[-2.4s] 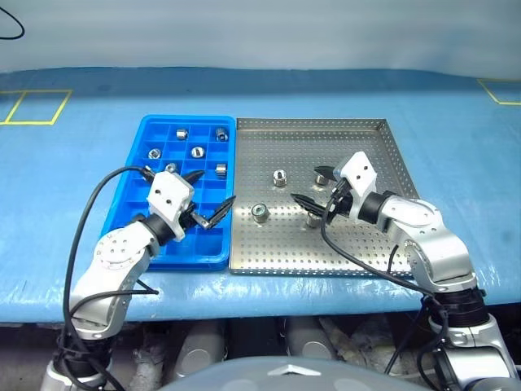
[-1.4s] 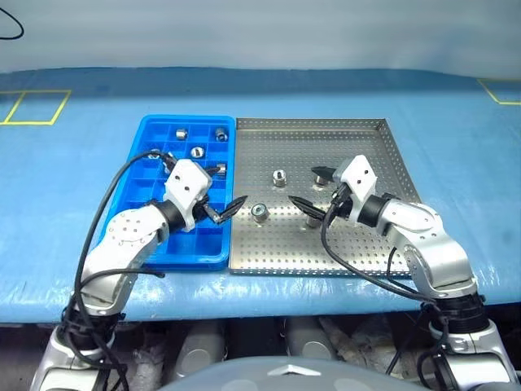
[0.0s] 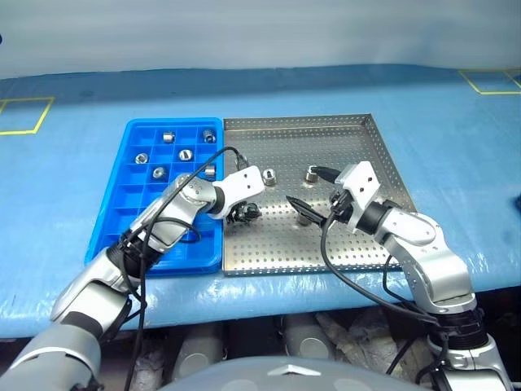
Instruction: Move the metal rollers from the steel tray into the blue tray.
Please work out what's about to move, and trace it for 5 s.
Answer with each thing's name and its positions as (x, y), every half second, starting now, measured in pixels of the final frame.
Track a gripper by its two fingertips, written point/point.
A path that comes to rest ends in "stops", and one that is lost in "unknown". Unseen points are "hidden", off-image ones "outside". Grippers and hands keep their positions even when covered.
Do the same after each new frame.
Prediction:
metal roller: (251, 212) (249, 210) (246, 209) (242, 206) (241, 206) (241, 207) (235, 205) (231, 204) (222, 206) (217, 208) (216, 208)
metal roller: (269, 177) (269, 177) (269, 177) (269, 177) (269, 177) (267, 177) (258, 176) (254, 176) (250, 176) stops
metal roller: (304, 216) (304, 216) (304, 216) (304, 216) (304, 216) (303, 215) (296, 213) (291, 213) (288, 212) stops
metal roller: (312, 173) (312, 173) (312, 173) (312, 173) (312, 173) (310, 173) (301, 171) (295, 170) (292, 170) stops
metal roller: (336, 195) (336, 195) (336, 195) (336, 195) hidden hidden (325, 192) (322, 191) (318, 190) stops
left gripper: (253, 200)/(261, 214) (252, 201)/(259, 210) (250, 200)/(256, 207) (248, 188)/(255, 196) (245, 192)/(250, 201) (245, 172)/(246, 196) (246, 182)/(243, 206) (241, 188)/(232, 213) (232, 195)/(224, 219) (226, 200)/(223, 219) (225, 200)/(223, 218)

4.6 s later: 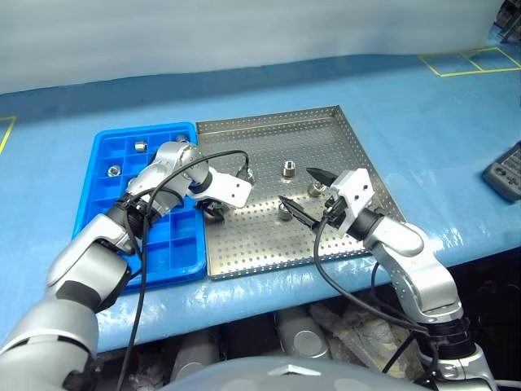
metal roller: (216, 208) (217, 203) (225, 182) (194, 165) (173, 169) hidden hidden (133, 195) (112, 209) stops
metal roller: (247, 176) (247, 176) (247, 176) (266, 176) (289, 178) (289, 178) (290, 178) (273, 176) (254, 174) (251, 174) (250, 170)
metal roller: (286, 211) (285, 211) (285, 210) (301, 215) hidden hidden hidden (309, 215) (292, 211) stops
metal roller: (289, 169) (289, 169) (288, 169) (309, 172) (334, 179) (335, 179) (335, 179) (316, 173) (296, 169) stops
metal roller: (316, 189) (316, 188) (315, 188) (338, 194) hidden hidden hidden hidden (321, 190) stops
left gripper: (225, 200)/(223, 218) (226, 196)/(225, 213) (233, 175)/(232, 191) (199, 160)/(204, 177) (172, 165)/(186, 177) (162, 163)/(187, 172) (155, 160)/(194, 164) (239, 156)/(265, 174) (248, 161)/(272, 178) (248, 169)/(262, 180) (247, 165)/(260, 174)
right gripper: (278, 195)/(306, 169) (278, 196)/(305, 169) (272, 201)/(298, 173) (255, 228)/(267, 193) (254, 238)/(260, 201) (256, 230)/(266, 194) (259, 222)/(271, 185) (282, 213)/(302, 181) (282, 213)/(304, 182) (280, 212)/(303, 181) (276, 210)/(299, 180)

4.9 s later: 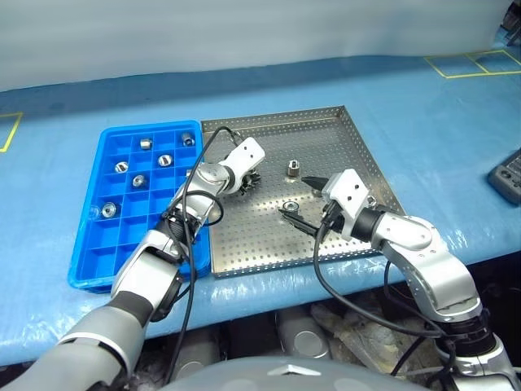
metal roller: (109, 210) (109, 210) hidden (155, 185) (154, 185) (145, 189) (127, 199) (109, 210) (103, 214) stops
metal roller: (252, 173) (243, 156) (166, 171) (134, 227) (138, 232) hidden (120, 247) (104, 260) (99, 264) (99, 265) (103, 261)
metal roller: (291, 210) (291, 210) (304, 213) hidden hidden (315, 218) (304, 213) (289, 210) (284, 208) (282, 207) (256, 189)
metal roller: (293, 169) (293, 169) (310, 172) (337, 181) (335, 181) (327, 177) (309, 172) (292, 168) (287, 168) (287, 168) (291, 169)
metal roller: (318, 189) hidden (339, 194) hidden hidden hidden (336, 194) (320, 188) (315, 186) (314, 186) (319, 187)
metal roller: (367, 203) (367, 203) hidden (409, 231) (408, 230) hidden hidden hidden hidden hidden hidden
left gripper: (248, 169)/(260, 178) (241, 150)/(256, 160) (165, 164)/(182, 175) (133, 219)/(151, 228) (127, 222)/(150, 232) (214, 194)/(236, 218) (274, 189)/(292, 213) (281, 195)/(293, 221) (282, 200)/(291, 218) (280, 200)/(289, 216) (255, 181)/(266, 197)
right gripper: (278, 209)/(301, 179) (271, 215)/(291, 185) (262, 221)/(278, 190) (253, 222)/(267, 189) (254, 222)/(267, 189) (288, 218)/(307, 189) (311, 220)/(335, 193) (307, 221)/(331, 194) (304, 222)/(328, 195) (300, 221)/(323, 194) (288, 223)/(308, 194)

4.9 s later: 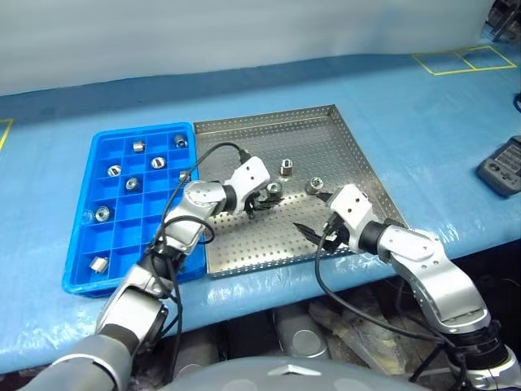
metal roller: (103, 214) hidden hidden hidden hidden (144, 190) (144, 190) hidden hidden hidden (157, 182)
metal roller: (99, 265) (119, 247) hidden hidden hidden hidden hidden hidden hidden hidden hidden
metal roller: (274, 191) (182, 178) (165, 195) hidden hidden hidden hidden hidden hidden hidden (177, 210)
metal roller: (287, 168) (309, 172) (335, 179) (335, 179) hidden (327, 175) (327, 174) (298, 159) (265, 161) (232, 169) (206, 180)
metal roller: (314, 186) (337, 193) (362, 204) hidden hidden hidden hidden hidden hidden hidden (364, 208)
metal roller: hidden (380, 212) (407, 229) (407, 229) hidden hidden hidden (400, 224) (403, 228) (408, 233) (411, 237)
left gripper: (274, 184)/(284, 200) (179, 171)/(193, 186) (162, 189)/(177, 203) (177, 179)/(203, 195) (205, 167)/(233, 192) (224, 173)/(248, 203) (227, 174)/(249, 205) (202, 184)/(228, 212) (185, 190)/(215, 215) (173, 194)/(205, 217) (165, 197)/(200, 218)
right gripper: (293, 223)/(314, 195) (266, 222)/(282, 191) (261, 221)/(276, 189) (264, 207)/(283, 177) (282, 176)/(308, 155) (310, 179)/(327, 162) (317, 179)/(332, 166) (286, 164)/(305, 153) (254, 167)/(271, 155) (223, 176)/(238, 162) (198, 180)/(212, 164)

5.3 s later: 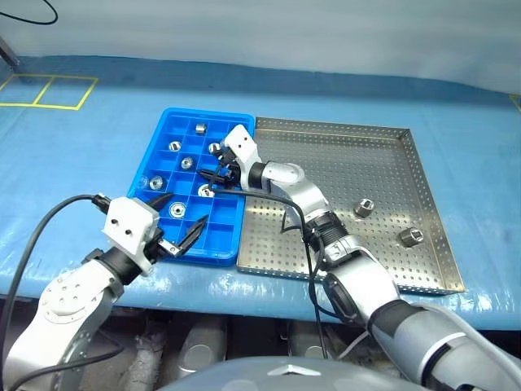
metal roller: (157, 182) (148, 187) (130, 195) (132, 195) (136, 192) (143, 189) (157, 182) (158, 182) (159, 181) (139, 191) (120, 201)
metal roller: hidden hidden hidden hidden hidden hidden (144, 226) (145, 226) hidden (129, 237) (113, 250)
metal roller: (177, 210) hidden hidden hidden hidden (166, 215) (178, 209) (179, 209) (180, 209) hidden (147, 224)
metal roller: (206, 191) (200, 191) hidden hidden hidden (195, 193) (207, 189) (208, 189) (209, 189) hidden (175, 199)
metal roller: (364, 208) (355, 207) (346, 193) (316, 187) (283, 180) (244, 182) (196, 215) (188, 222) (193, 235) hidden hidden
metal roller: (411, 237) hidden hidden hidden hidden (398, 225) (409, 236) (410, 237) (411, 238) hidden (375, 211)
left gripper: (173, 193)/(208, 215) (216, 169)/(244, 196) (245, 165)/(269, 194) (220, 176)/(247, 203) (189, 190)/(219, 215) (158, 209)/(191, 231) (138, 240)/(172, 259) (148, 231)/(183, 250) (177, 203)/(209, 223) (245, 165)/(274, 190) (256, 173)/(283, 200)
right gripper: (197, 171)/(212, 152) (285, 165)/(309, 151) (327, 184)/(351, 175) (300, 186)/(321, 175) (268, 184)/(287, 171) (232, 191)/(249, 175) (189, 228)/(200, 206) (184, 225)/(196, 203) (203, 187)/(219, 161) (323, 179)/(348, 172) (351, 200)/(376, 191)

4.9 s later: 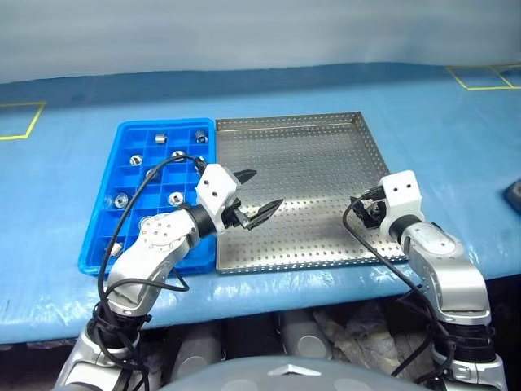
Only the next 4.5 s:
metal roller: (121, 200) (116, 204) (118, 203) (115, 204) (127, 198) (139, 191) (151, 185) (143, 189) (131, 195) (129, 195)
metal roller: (114, 249) (110, 252) (112, 251) hidden hidden hidden hidden hidden (124, 240) hidden
metal roller: (147, 224) (143, 226) (145, 226) (142, 226) hidden hidden (171, 212) hidden hidden hidden
metal roller: (176, 199) (172, 200) (173, 200) hidden hidden hidden (202, 190) (201, 191) hidden hidden
metal roller: hidden hidden hidden (164, 253) (170, 248) (179, 242) (187, 237) (183, 242) (175, 246) (173, 247)
metal roller: (377, 211) (369, 209) (370, 209) (335, 181) (287, 182) (254, 196) (220, 210) (220, 210) hidden hidden
left gripper: (256, 172)/(283, 200) (256, 177)/(282, 204) (252, 177)/(278, 204) (223, 178)/(250, 204) (194, 183)/(224, 207) (185, 189)/(216, 211) (176, 195)/(209, 216) (216, 168)/(248, 189) (223, 169)/(251, 190) (217, 173)/(245, 196)
right gripper: (351, 197)/(377, 190) (351, 209)/(374, 197) (360, 217)/(375, 201) (322, 184)/(343, 173) (274, 179)/(294, 164) (242, 186)/(260, 164) (209, 192)/(225, 165) (285, 179)/(310, 159) (300, 191)/(326, 170) (298, 191)/(323, 169)

